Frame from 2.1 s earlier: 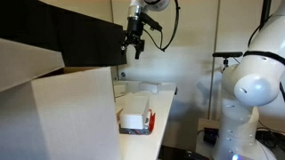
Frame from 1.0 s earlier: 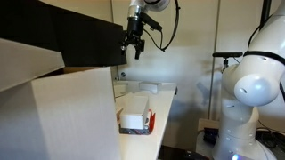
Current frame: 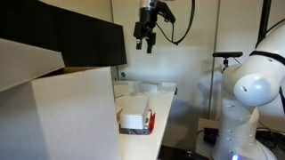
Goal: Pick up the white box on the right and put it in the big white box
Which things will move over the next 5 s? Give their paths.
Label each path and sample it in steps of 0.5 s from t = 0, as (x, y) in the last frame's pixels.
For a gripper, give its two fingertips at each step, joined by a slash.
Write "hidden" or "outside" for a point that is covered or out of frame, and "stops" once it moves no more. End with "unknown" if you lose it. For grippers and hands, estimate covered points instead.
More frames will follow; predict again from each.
gripper: (149, 54)/(139, 50) (161, 54)/(154, 53) (155, 54)/(147, 55) (150, 56)/(144, 57) (148, 60)/(143, 62) (154, 65)/(149, 67) (158, 72)/(153, 74) (156, 76)/(151, 79) (155, 76)/(149, 80) (156, 77)/(150, 82) (158, 78)/(151, 83)

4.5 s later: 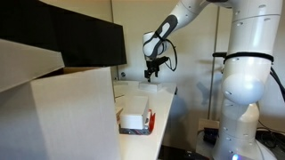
gripper: (156, 77)/(150, 82) (159, 78)/(152, 83) (160, 80)/(152, 84) (160, 82)/(152, 86) (159, 83)/(151, 86) (158, 82)/(151, 86) (154, 82)/(147, 85) (155, 79)/(148, 83) (162, 80)/(155, 84) (161, 82)/(154, 84) (150, 79)/(143, 81)

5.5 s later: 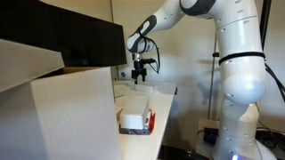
gripper: (144, 82)/(137, 84) (142, 81)/(135, 84) (148, 80)/(141, 82) (151, 81)/(144, 83) (150, 81)/(143, 84) (151, 82)/(144, 84) (154, 82)/(147, 84) (154, 82)/(147, 84) (151, 83)/(144, 85) (143, 83)/(136, 85) (142, 83)/(135, 85)

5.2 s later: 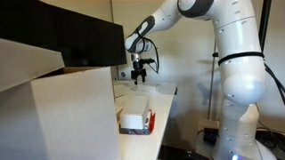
small white box: (149, 88) (149, 88) (149, 88) (149, 88) (149, 88) (148, 88) (147, 89) (145, 89) (142, 87) (138, 86) (133, 80)
gripper: (144, 82)/(137, 85) (148, 81)/(141, 83) (159, 81)/(152, 83) (166, 80)/(160, 82) (161, 80)/(154, 82) (155, 82)/(149, 85) (150, 86)/(144, 89) (151, 87)/(146, 89) (150, 87)/(144, 90) (145, 85)/(140, 87) (139, 78)/(133, 80)

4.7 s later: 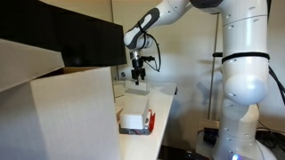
small white box: (137, 85) (131, 77) (129, 71) (123, 66) (116, 61) (109, 56) (99, 46) (86, 34) (70, 23) (51, 17) (32, 19)
gripper: (143, 83)/(138, 85) (137, 75)/(131, 77) (135, 69)/(129, 71) (132, 69)/(126, 71) (127, 60)/(123, 62) (117, 54)/(114, 56) (106, 43)/(104, 46) (95, 32)/(94, 35) (82, 23)/(81, 21) (67, 20)/(68, 14) (46, 21)/(50, 12)

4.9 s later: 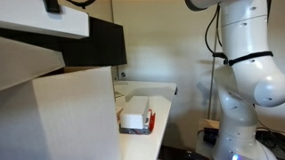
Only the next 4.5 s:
small white box: (33, 18) (26, 21) (18, 23) (12, 25) stops
gripper: (50, 21)/(54, 13) (20, 17)/(26, 5) outside outside outside (27, 12)/outside (64, 19)/(61, 13) (86, 27)/(82, 25) (106, 42)/(102, 42) (121, 59)/(115, 62)

